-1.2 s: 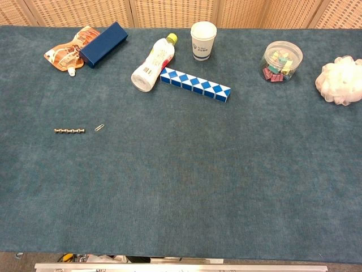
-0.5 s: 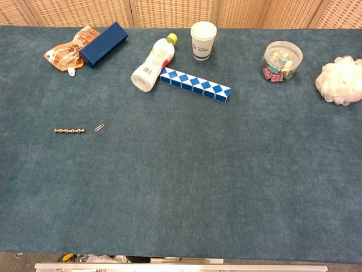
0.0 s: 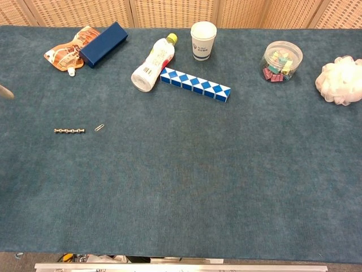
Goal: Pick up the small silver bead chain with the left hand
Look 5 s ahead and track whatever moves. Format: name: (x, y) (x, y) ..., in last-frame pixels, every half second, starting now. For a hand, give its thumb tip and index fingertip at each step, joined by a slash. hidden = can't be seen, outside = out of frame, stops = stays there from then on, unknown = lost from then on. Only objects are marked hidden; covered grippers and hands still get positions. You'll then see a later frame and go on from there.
small silver bead chain: (70, 131) (70, 131) (70, 131) (70, 131) (70, 131) (70, 131) (69, 132) (69, 132) (71, 131) (73, 128) (79, 123)
left robot hand: (0, 129)/(13, 97) (36, 124)/(46, 104) (55, 127)/(60, 113) (69, 131)/(68, 122) (73, 132)/(72, 124) (73, 137)/(73, 127) (75, 139)/(74, 130) (76, 138)/(75, 130) (77, 136)/(75, 130) (78, 132)/(76, 127) (82, 125)/(80, 120)

